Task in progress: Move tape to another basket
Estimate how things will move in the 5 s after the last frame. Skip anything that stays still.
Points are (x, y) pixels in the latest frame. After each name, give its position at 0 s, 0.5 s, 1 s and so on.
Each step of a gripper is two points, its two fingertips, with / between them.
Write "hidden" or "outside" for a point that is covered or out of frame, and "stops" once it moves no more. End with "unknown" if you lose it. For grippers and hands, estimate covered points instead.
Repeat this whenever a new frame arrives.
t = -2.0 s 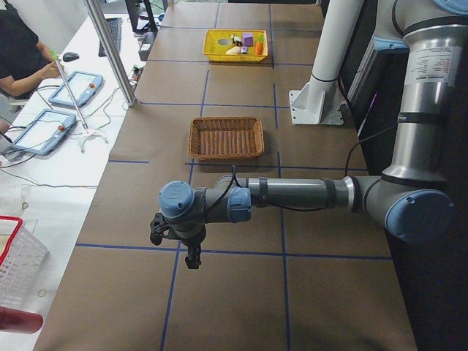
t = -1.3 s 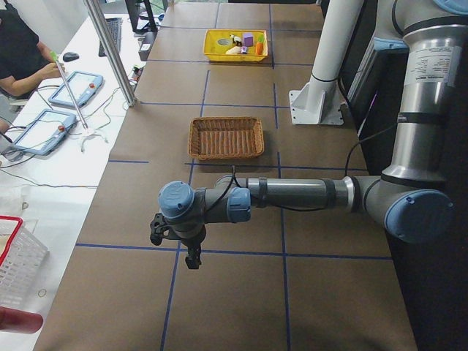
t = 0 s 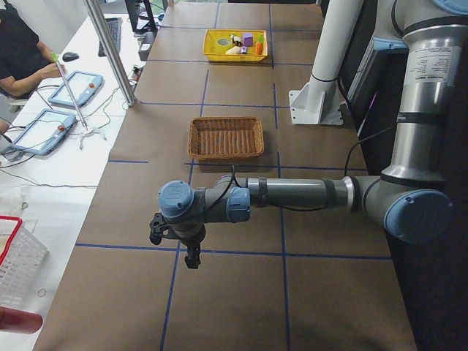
yellow tape roll: (224, 45) (224, 45) (224, 45) (224, 45) (224, 45) (224, 45) (224, 45) (224, 45) (220, 42) (213, 37) (212, 37)
left gripper: (192, 268)/(193, 263) (192, 268)/(193, 263) (192, 268)/(193, 263) (192, 268)/(192, 263) (192, 267)/(192, 262) (192, 267)/(192, 262) (191, 266)/(192, 261) (190, 266)/(191, 261) (189, 264)/(190, 259) (183, 258)/(184, 253) (187, 228)/(188, 223)
right gripper: outside outside outside (217, 31)/(217, 28) (219, 35)/(219, 32) (222, 41)/(222, 38) (223, 42)/(223, 39) (223, 42)/(223, 40) (220, 39)/(220, 37) (213, 34)/(213, 32) (212, 34)/(212, 32)

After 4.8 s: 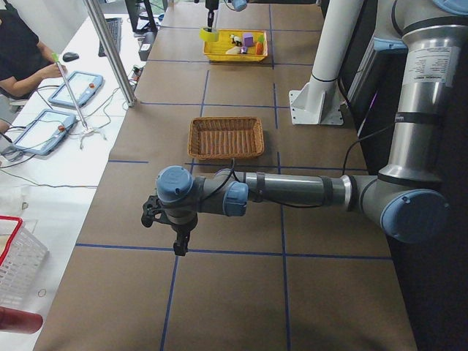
yellow tape roll: (209, 34) (216, 41) (223, 47) (232, 50) (242, 49) (251, 46) (260, 44) (263, 45) (265, 45) stops
left gripper: (180, 255)/(181, 250) (197, 190)/(198, 185) (214, 124)/(214, 120) (226, 95)/(226, 92) (235, 82)/(235, 78) (244, 70)/(244, 64) (253, 57)/(253, 50) (257, 53)/(257, 45) (260, 50)/(260, 42) (262, 47)/(262, 40) (263, 44)/(263, 40)
right gripper: (209, 31)/(209, 29) (217, 37)/(217, 35) (225, 42)/(225, 40) (234, 44)/(234, 42) (243, 42)/(243, 39) (252, 39)/(252, 36) (260, 36)/(260, 33) (263, 36)/(263, 33) (265, 37)/(265, 34) stops

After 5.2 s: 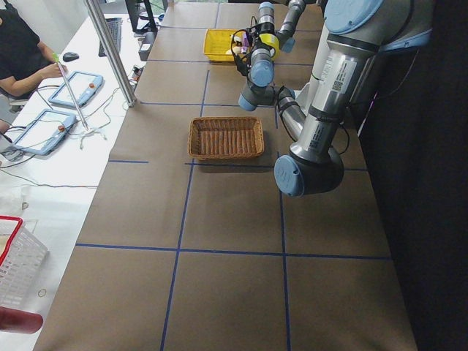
yellow tape roll: (267, 46) (264, 49) (258, 55) (252, 61) (245, 72) (236, 90) (230, 109) (229, 123) (228, 128) (225, 134) (219, 138)
left gripper: (263, 43)/(263, 40) (263, 43)/(263, 40) (257, 50)/(257, 47) (251, 57)/(251, 54) (243, 68)/(243, 65) (235, 84)/(235, 82) (229, 104)/(229, 101) (228, 118)/(228, 115) (228, 123)/(228, 120) (227, 127)/(227, 124) (225, 130)/(225, 125)
right gripper: (267, 38)/(267, 34) (267, 38)/(267, 33) (257, 42)/(257, 37) (246, 47)/(246, 43) (234, 46)/(234, 42) (219, 34)/(219, 31) (210, 23)/(210, 20) outside outside outside outside

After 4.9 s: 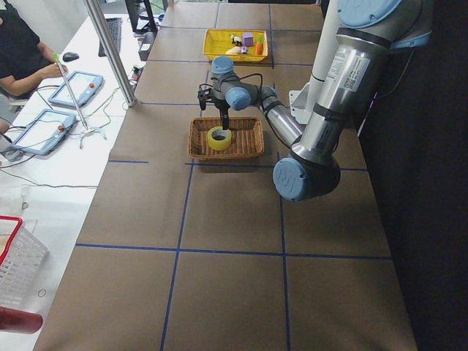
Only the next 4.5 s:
left gripper: (226, 130)/(226, 125) (219, 130)/(219, 125) (211, 142)/(211, 137) (201, 178)/(202, 173) (199, 220)/(199, 215) (209, 258)/(210, 252) (208, 264)/(209, 259) (206, 267)/(207, 262) (207, 269)/(207, 264) (207, 271)/(208, 266)

